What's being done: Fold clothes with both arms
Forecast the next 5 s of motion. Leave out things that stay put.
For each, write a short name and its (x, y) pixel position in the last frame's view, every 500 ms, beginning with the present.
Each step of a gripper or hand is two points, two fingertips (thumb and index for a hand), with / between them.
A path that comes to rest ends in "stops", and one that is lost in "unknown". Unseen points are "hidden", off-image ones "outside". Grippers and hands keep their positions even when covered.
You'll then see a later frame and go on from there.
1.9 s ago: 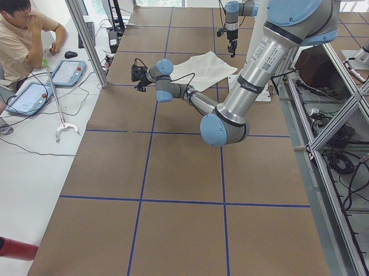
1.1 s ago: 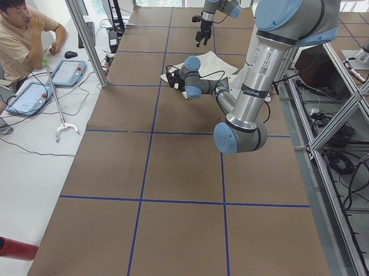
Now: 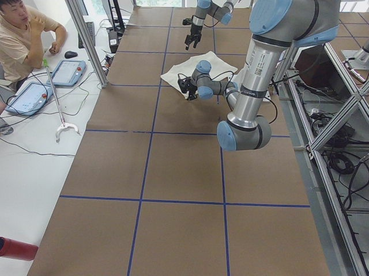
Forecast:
cream cloth garment: (198, 73) (190, 77) (182, 81) (176, 84) (174, 85) (171, 86) stops
hand on the left: (29, 23)/(31, 19) (28, 22)/(29, 17) (26, 22)/(27, 15) stops
robot's left gripper: (188, 100)/(185, 93) (185, 98)/(185, 98) (166, 98)/(166, 98) (136, 91)/(136, 90) (134, 91)/(134, 85) (144, 90)/(144, 83) (145, 90)/(145, 83) (145, 90)/(145, 83) (145, 90)/(145, 83) (146, 90)/(146, 83) (166, 90)/(164, 82)
robot's right gripper: (187, 50)/(194, 49) (187, 51)/(194, 49) (187, 51)/(194, 49) (187, 51)/(194, 49) (187, 58)/(194, 57) (190, 70)/(198, 68) (194, 75)/(200, 72) (197, 76)/(202, 74) (199, 76)/(202, 75) (200, 75)/(201, 75) (200, 72)/(201, 72)

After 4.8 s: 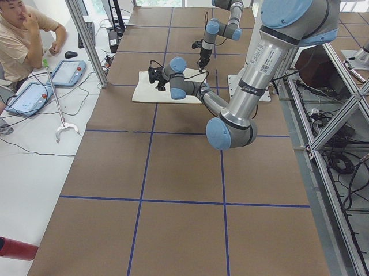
cream cloth garment: (171, 86) (171, 86) (171, 86) (171, 86) (173, 86) (177, 85) (182, 84) (183, 84) (183, 85) (182, 85) (180, 86)
hand on the left: (24, 21)/(25, 14) (25, 21)/(26, 14) (28, 21)/(31, 15) (32, 22)/(37, 16) (32, 22)/(38, 17) (28, 22)/(33, 16) (23, 21)/(27, 14) (25, 21)/(29, 15) stops
robot's left gripper: (156, 88)/(155, 80) (188, 96)/(185, 88) (203, 102)/(199, 94) (205, 103)/(201, 97) (206, 104)/(203, 100) (206, 96)/(206, 95) (216, 72)/(215, 72) (209, 70)/(209, 70) (210, 76)/(209, 76) (201, 80)/(200, 79) (188, 87)/(188, 86)
robot's right gripper: (200, 73)/(201, 73) (200, 72)/(201, 72) (200, 71)/(201, 71) (200, 71)/(201, 71) (200, 71)/(201, 71) (200, 71)/(201, 71) (205, 59)/(206, 59) (193, 56)/(194, 55) (189, 56)/(190, 56) (182, 60)/(183, 60) (179, 63)/(179, 63)

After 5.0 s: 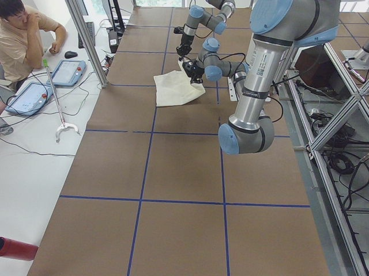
cream cloth garment: (180, 86) (176, 87) (173, 88) (170, 88) (167, 88) (164, 89) (162, 90) (161, 91) stops
hand on the left: (28, 20)/(31, 15) (25, 18)/(28, 11) (24, 18)/(26, 12) (23, 20)/(25, 14) (22, 21)/(24, 16) (22, 21)/(24, 16) (24, 22)/(26, 16) (27, 22)/(29, 17) stops
robot's left gripper: (188, 86)/(188, 86) (182, 94)/(182, 94) (175, 99)/(175, 99) (164, 98)/(164, 97) (159, 99)/(159, 99) (157, 101)/(156, 101) (150, 104)/(150, 104) (142, 112)/(141, 107) (144, 106)/(143, 98) (163, 106)/(163, 98) (170, 108)/(170, 108)
robot's right gripper: (179, 62)/(180, 62) (174, 68)/(174, 68) (169, 73)/(169, 73) (162, 73)/(163, 73) (157, 73)/(157, 73) (151, 74)/(151, 74) (147, 75)/(148, 75) (141, 77)/(149, 76) (139, 75)/(149, 74) (143, 78)/(152, 76) (145, 77)/(147, 77)

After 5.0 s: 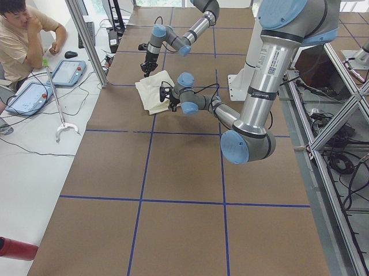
robot's left gripper: (170, 108)/(170, 108) (174, 107)/(174, 107) (173, 101)/(173, 101) (183, 97)/(183, 97) (193, 95)/(193, 95) (184, 90)/(184, 90) (178, 95)/(178, 95) (177, 100)/(177, 100) (178, 105)/(178, 105) (168, 118)/(168, 118) (147, 148)/(148, 145)
robot's right gripper: (145, 77)/(147, 77) (143, 75)/(146, 75) (143, 72)/(147, 71) (143, 71)/(146, 70) (142, 70)/(146, 70) (146, 65)/(152, 65) (149, 52)/(158, 52) (150, 51)/(159, 51) (150, 50)/(158, 49) (158, 39)/(164, 37) (169, 20)/(173, 18)

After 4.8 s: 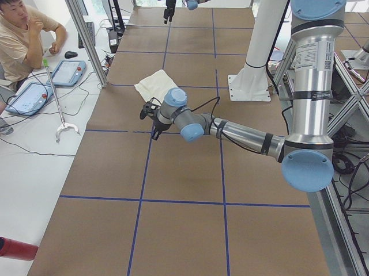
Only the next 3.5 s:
robot's left gripper: (155, 137)/(155, 136) (132, 161)/(138, 152) (139, 172)/(147, 154) (156, 183)/(162, 163) (159, 183)/(164, 163) (159, 183)/(164, 163) (158, 184)/(164, 164) (159, 188)/(164, 168)
robot's right gripper: (166, 25)/(170, 23) (175, 13)/(176, 10) (180, 5)/(181, 0) (182, 4)/outside (182, 4)/outside (183, 6)/(183, 1) stops

